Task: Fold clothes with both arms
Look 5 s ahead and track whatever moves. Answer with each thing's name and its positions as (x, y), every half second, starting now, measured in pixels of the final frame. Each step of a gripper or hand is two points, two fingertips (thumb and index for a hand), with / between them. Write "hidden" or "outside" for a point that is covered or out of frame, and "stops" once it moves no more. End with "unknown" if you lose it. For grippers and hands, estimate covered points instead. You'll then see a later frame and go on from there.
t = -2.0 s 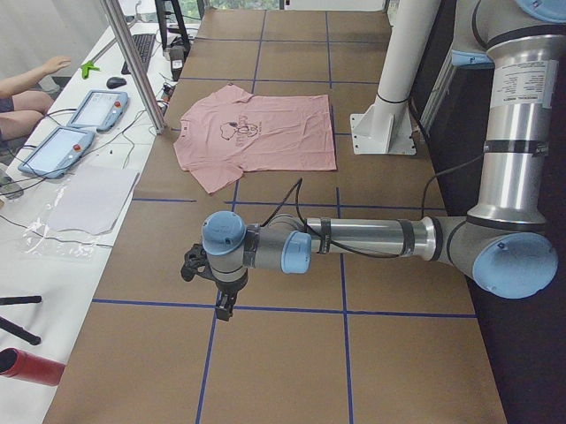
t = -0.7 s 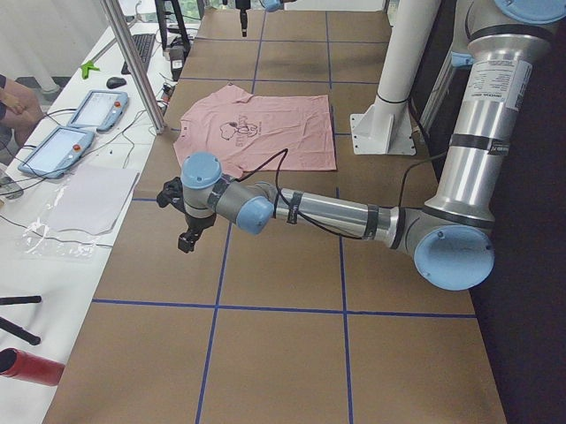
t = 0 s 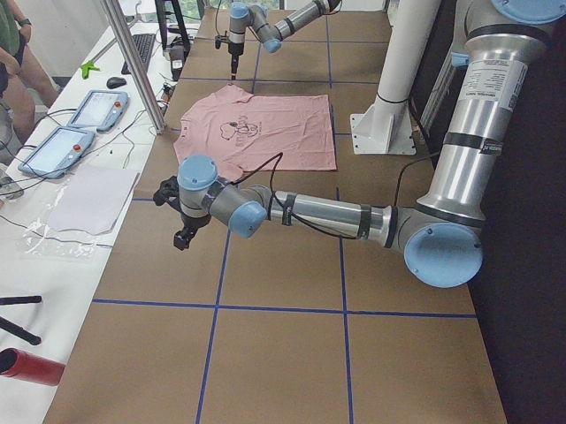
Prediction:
human hand on the left: (19, 69)/(15, 75) (28, 77)/(26, 83) outside (5, 87)/(3, 92) (5, 87)/(2, 92) (4, 87)/(2, 92) outside (8, 85)/(4, 90) outside outside outside
human hand on the right: (23, 40)/(26, 44) (33, 45)/(37, 50) (38, 58)/(43, 63) (29, 63)/(34, 67) (32, 61)/(38, 65) (35, 58)/(41, 62) (31, 57)/(37, 62) (34, 58)/(40, 63) (39, 56)/(45, 61) (45, 55)/(51, 59) outside
robot's left gripper: (186, 246)/(205, 224) (186, 246)/(205, 224) (186, 246)/(205, 224) (186, 246)/(205, 224) (186, 247)/(205, 225) (186, 248)/(205, 225) (181, 236)/(198, 214) (202, 199)/(207, 179) (213, 192)/(215, 174) (213, 197)/(214, 181) (212, 195)/(214, 182)
robot's right gripper: (233, 80)/(234, 72) (231, 88)/(232, 79) (230, 89)/(231, 82) (229, 86)/(229, 86) (226, 90)/(226, 89) (219, 104)/(219, 104) (217, 109)/(218, 103) (232, 97)/(235, 87) (241, 86)/(244, 76) stops

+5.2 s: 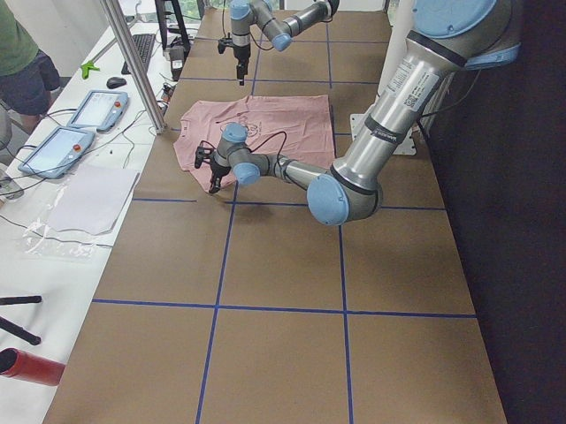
robot's left gripper: (211, 193)/(213, 182) (209, 175)/(209, 174) (209, 141)/(209, 141) (215, 134)/(214, 129) (236, 135)/(235, 117) (274, 149)/(275, 129) (285, 151)/(286, 131) (287, 150)/(288, 130) stops
robot's right gripper: (242, 86)/(245, 76) (243, 87)/(246, 77) (244, 88)/(247, 78) (245, 88)/(248, 78) (260, 85)/(263, 77) (294, 86)/(298, 78) (312, 93)/(314, 85) (320, 99)/(322, 90) (323, 101)/(324, 91) stops

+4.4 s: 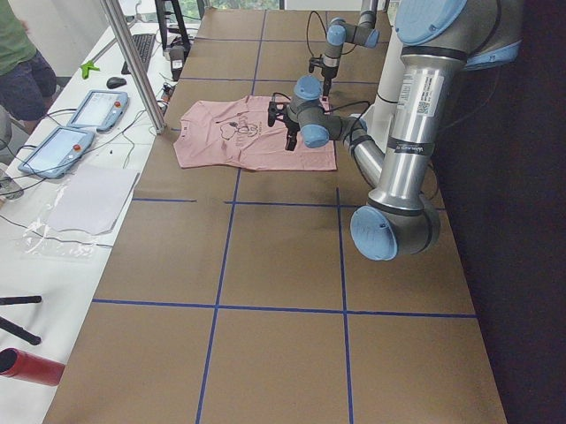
pink t-shirt: (257, 133) (258, 133) (258, 133) (259, 132) (260, 131) (260, 131) (260, 131) (259, 131) (261, 131) (275, 128) (285, 128)
robot's left gripper: (287, 149)/(288, 129) (287, 147)/(289, 127) (288, 146)/(289, 125) (303, 152)/(301, 133) (331, 161)/(324, 144) (336, 168)/(328, 153) (336, 172)/(329, 157) (334, 168)/(330, 162) (333, 161)/(333, 161) (345, 140)/(345, 140) (367, 123)/(367, 123)
robot's right gripper: (324, 102)/(325, 91) (324, 102)/(325, 94) (323, 98)/(323, 98) (324, 95)/(324, 95) (324, 92)/(324, 92) (324, 93)/(324, 92) (324, 93)/(324, 92) (324, 93)/(324, 92) (324, 92)/(324, 92) (336, 83)/(336, 83) (355, 72)/(354, 72)

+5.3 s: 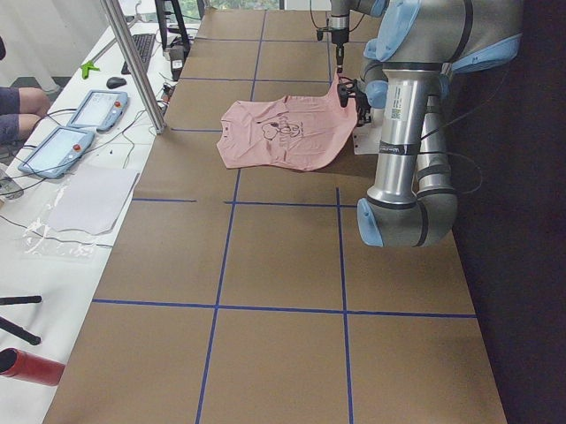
pink t-shirt: (287, 130) (278, 131) (268, 133) (262, 134) (260, 136) stops
robot's left gripper: (357, 126)/(357, 126) (307, 139)/(307, 138) (263, 152)/(262, 152) (235, 167)/(235, 167) (230, 170)/(230, 169) (229, 163)/(229, 163) (228, 166)/(228, 159) (234, 159)/(234, 141) (239, 154)/(240, 136) stops
robot's right gripper: (337, 74)/(337, 74) (290, 81)/(290, 81) (254, 85)/(254, 85) (235, 95)/(235, 94) (234, 95)/(234, 95) (233, 96)/(233, 96) (235, 97)/(235, 94) (254, 91)/(256, 83) (278, 98)/(281, 89) (287, 104)/(289, 94) (289, 104)/(290, 97)

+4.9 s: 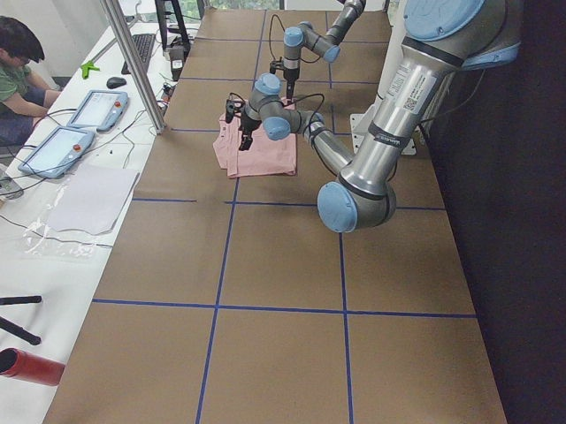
pink t-shirt: (257, 138) (257, 138) (265, 131) (286, 119) (301, 113) (302, 113) (302, 113) (302, 113) (300, 115) (295, 120) (289, 126)
human hand on the left: (48, 110)/(51, 114) (50, 104)/(55, 108) (47, 108)/(52, 111) (48, 104)/(52, 108) (45, 93)/(51, 99) (41, 82)/(48, 90) stops
human hand on the right: outside (77, 67)/(82, 65) (64, 76)/(70, 74) (51, 87)/(57, 89) (40, 98)/(47, 103) (35, 104)/(42, 110) stops
robot's left gripper: (241, 150)/(241, 132) (241, 150)/(241, 132) (241, 149)/(241, 131) (242, 146)/(242, 128) (249, 148)/(249, 129) (284, 150)/(279, 134) (315, 154)/(305, 141) (315, 156)/(306, 143) (311, 154)/(307, 149) (304, 149)/(304, 149) (274, 154)/(274, 154)
robot's right gripper: (289, 105)/(290, 96) (290, 102)/(290, 101) (297, 94)/(297, 94) (331, 86)/(331, 86) (354, 89)/(354, 85) (332, 85)/(334, 78) (316, 82)/(319, 75) stops

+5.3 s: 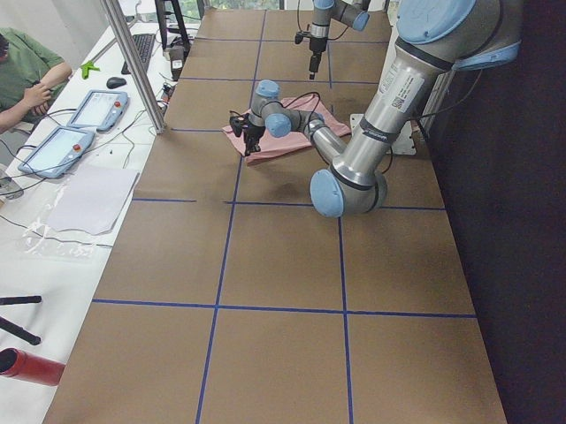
pink t-shirt: (286, 129) (270, 132) (264, 133) stops
robot's left gripper: (247, 156)/(247, 155) (217, 146)/(217, 146) (212, 146)/(211, 142) (238, 152)/(233, 135) (294, 155)/(283, 140) (323, 158)/(310, 146) (325, 161)/(312, 149) (325, 160)/(313, 149) (323, 159)/(317, 153) (322, 157)/(321, 155) (322, 153)/(321, 153)

